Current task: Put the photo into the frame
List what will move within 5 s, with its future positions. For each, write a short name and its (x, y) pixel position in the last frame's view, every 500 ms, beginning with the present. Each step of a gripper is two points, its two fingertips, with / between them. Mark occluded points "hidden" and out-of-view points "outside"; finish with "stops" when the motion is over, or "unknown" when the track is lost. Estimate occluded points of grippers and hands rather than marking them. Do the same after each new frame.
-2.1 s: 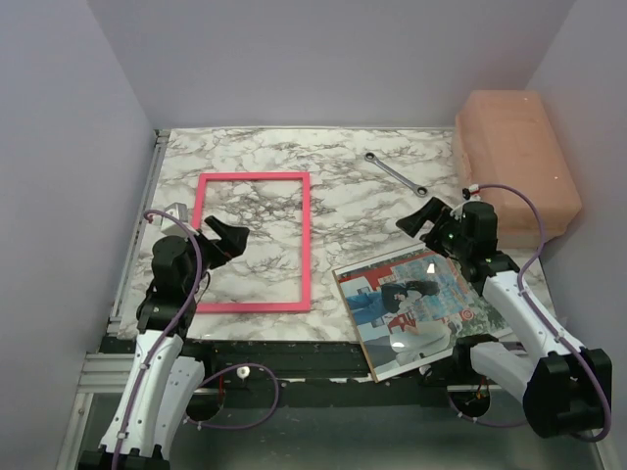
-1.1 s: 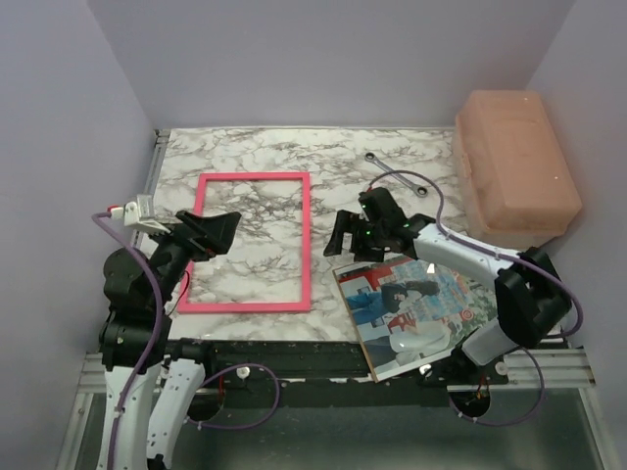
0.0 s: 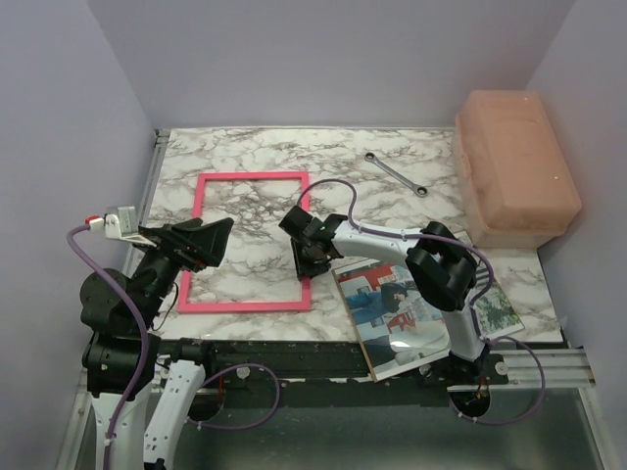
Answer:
pink picture frame: (249, 240) (241, 236) (279, 197) (285, 193) stops
robot's left gripper: (200, 218)/(230, 217) (201, 220)/(231, 218) (201, 218)/(232, 217) (202, 218)/(233, 216) (232, 223)/(258, 217) (262, 236)/(282, 223) (318, 252)/(341, 239) (343, 277)/(370, 266) (338, 293)/(367, 283) (337, 289)/(366, 280) (333, 284)/(360, 277)
robot's right gripper: (301, 277)/(310, 276) (299, 261)/(307, 260) (327, 232)/(334, 232) (329, 228)/(339, 229) (323, 214)/(352, 217) (353, 249)/(383, 254) (375, 267)/(403, 277) (385, 273)/(412, 285) (381, 273)/(407, 286) (377, 271)/(402, 284) (382, 269)/(407, 283)

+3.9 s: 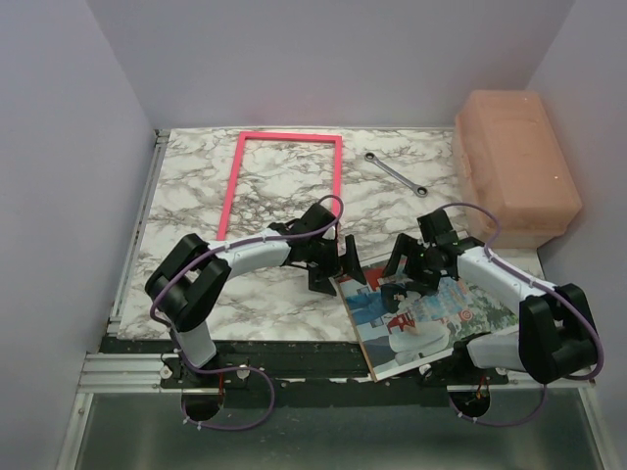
clear plastic sheet: (422, 299) (422, 298) (423, 298) (423, 297) (423, 297) (423, 297) (423, 295) (415, 293) (363, 290) (339, 290) (350, 289)
robot's left gripper: (337, 292)/(365, 281) (335, 290)/(365, 281) (334, 281)/(362, 274) (336, 308)/(360, 302) (348, 321)/(366, 314) (352, 331)/(364, 325) (359, 328)/(360, 327) (352, 303)/(352, 303) (287, 296)/(288, 296) (268, 290)/(269, 290) (283, 290)/(284, 289)
robot's right gripper: (383, 274)/(410, 286) (376, 271)/(402, 284) (380, 266)/(406, 279) (386, 277)/(412, 291) (379, 277)/(403, 294) (378, 275)/(400, 293) (376, 275)/(397, 292) (374, 255)/(396, 271) (371, 257)/(393, 272) (368, 263)/(389, 278) (362, 283)/(379, 300)

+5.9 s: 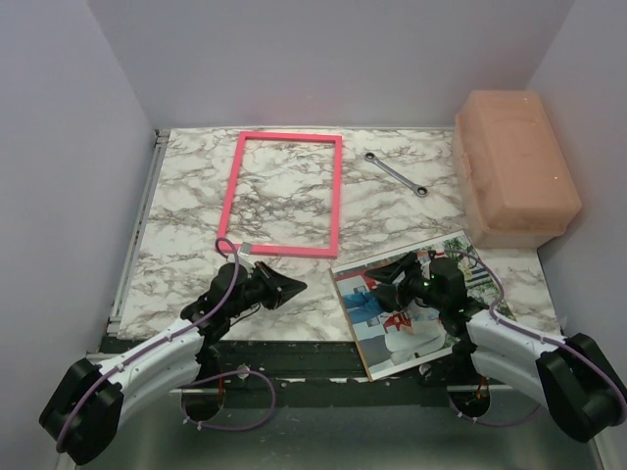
clear plastic sheet: (370, 283) (371, 282) (372, 280) (356, 276) (336, 272) (314, 276) (302, 289) stops
robot's left gripper: (304, 283)/(305, 282) (305, 283)/(306, 281) (307, 281)/(308, 279) (305, 289)/(310, 275) (267, 287)/(276, 272) (244, 291)/(262, 277) (259, 290)/(279, 278) (260, 294)/(279, 283) (267, 293)/(285, 283) stops
robot's right gripper: (367, 272)/(372, 290) (364, 274)/(368, 290) (356, 261)/(358, 270) (357, 256)/(357, 256) (350, 236)/(350, 236) (345, 267)/(345, 267) (349, 273)/(367, 274) (361, 275)/(383, 283) (349, 272)/(359, 280) (344, 269)/(350, 277) (344, 271)/(344, 273)

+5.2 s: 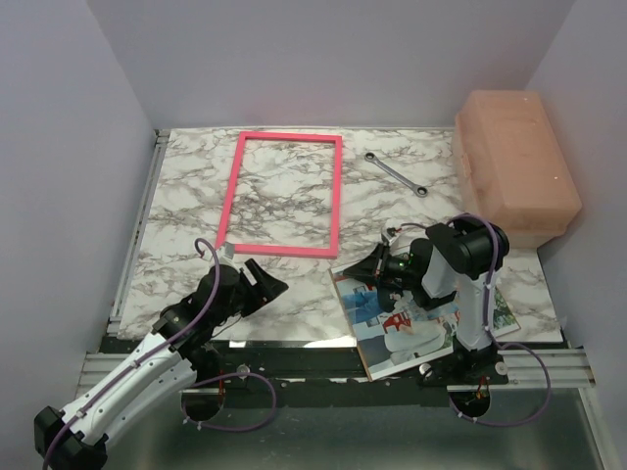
pink picture frame: (284, 193) (284, 193) (284, 193) (284, 193) (283, 197) (278, 202) (268, 209) (263, 213) stops
clear plastic sheet: (302, 290) (313, 275) (373, 220) (392, 214) (405, 211) (408, 211) (402, 212) (403, 217) (410, 223) (414, 225) (409, 222)
robot's left gripper: (267, 296)/(285, 285) (268, 293)/(288, 283) (262, 269)/(277, 261) (274, 233)/(287, 230) (273, 248)/(286, 246) (269, 255)/(282, 252) (262, 268)/(281, 264) (286, 254)/(314, 250) (310, 248)/(334, 243) (326, 241)/(329, 240) (322, 231)/(323, 231)
robot's right gripper: (345, 272)/(345, 272) (354, 257)/(354, 257) (387, 218)/(388, 218) (412, 220)/(412, 220) (431, 211)/(431, 211) (432, 213)/(432, 213) (420, 217)/(421, 217) (422, 217)/(422, 217) (443, 231)/(443, 231) (441, 230)/(441, 230) (436, 227)/(436, 227)

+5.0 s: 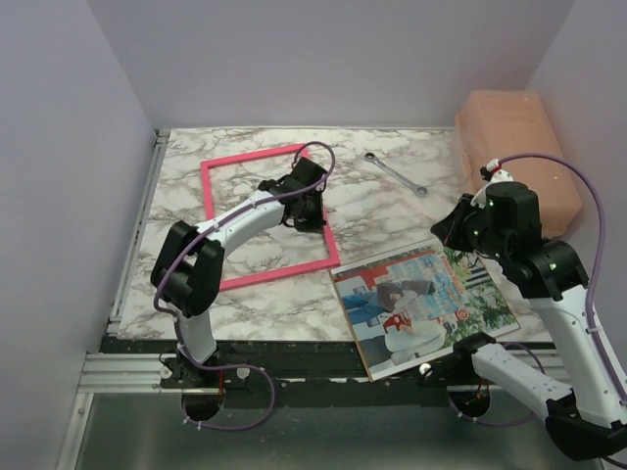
pink picture frame: (265, 213) (265, 213) (265, 212) (269, 211) (269, 211) (272, 210) (280, 206) (294, 207) (288, 239) (285, 250) (285, 251)
robot's left gripper: (322, 231)/(323, 231) (308, 245)/(331, 243) (326, 236)/(337, 234) (329, 234)/(329, 233) (323, 238)/(343, 234) (334, 238)/(347, 235) (338, 241)/(343, 239) (338, 248)/(344, 247) (325, 292)/(331, 292) (309, 298)/(333, 302) (318, 281)/(336, 285)
robot's right gripper: (436, 227)/(436, 227) (435, 226)/(435, 226) (439, 234)/(440, 234) (439, 234)/(440, 234) (441, 236)/(441, 236) (442, 236)/(443, 236) (443, 236)/(443, 236) (443, 233)/(443, 233) (447, 234)/(447, 234) (444, 233)/(444, 233) (442, 238)/(442, 238)

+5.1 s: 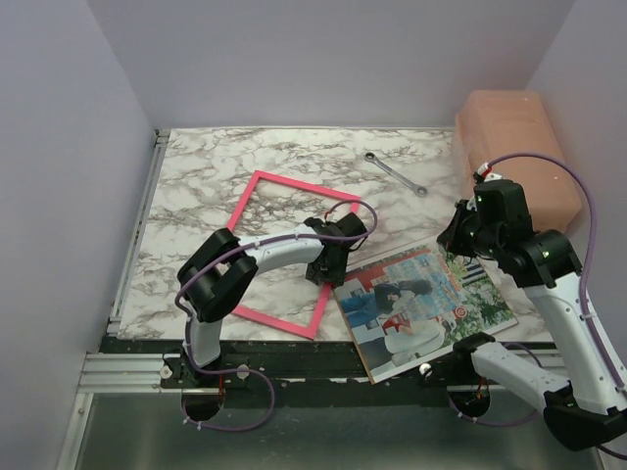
pink picture frame: (285, 251) (280, 250) (291, 240) (316, 237) (328, 246) (337, 251) (327, 245) (304, 233) (306, 205) (346, 211) (358, 213)
clear plastic sheet: (413, 229) (403, 235) (389, 232) (378, 230) (376, 228) (373, 226) (369, 223) (371, 217) (389, 202) (411, 200) (419, 198)
robot's left gripper: (318, 282)/(333, 285) (321, 277)/(327, 278) (326, 254)/(333, 255) (349, 254)/(355, 255) (361, 269)/(368, 269) (367, 258)/(386, 261) (354, 246)/(361, 248) (332, 227)/(341, 228) (324, 193)/(333, 192) (357, 202)/(363, 199) (357, 199)/(363, 195)
robot's right gripper: (442, 238)/(443, 238) (429, 243)/(429, 243) (408, 239)/(408, 239) (394, 236)/(394, 236) (385, 230)/(385, 230) (383, 226)/(383, 226) (381, 226)/(382, 226) (382, 224)/(382, 224) (410, 201)/(410, 201) (441, 203)/(442, 203) (445, 209)/(445, 209)

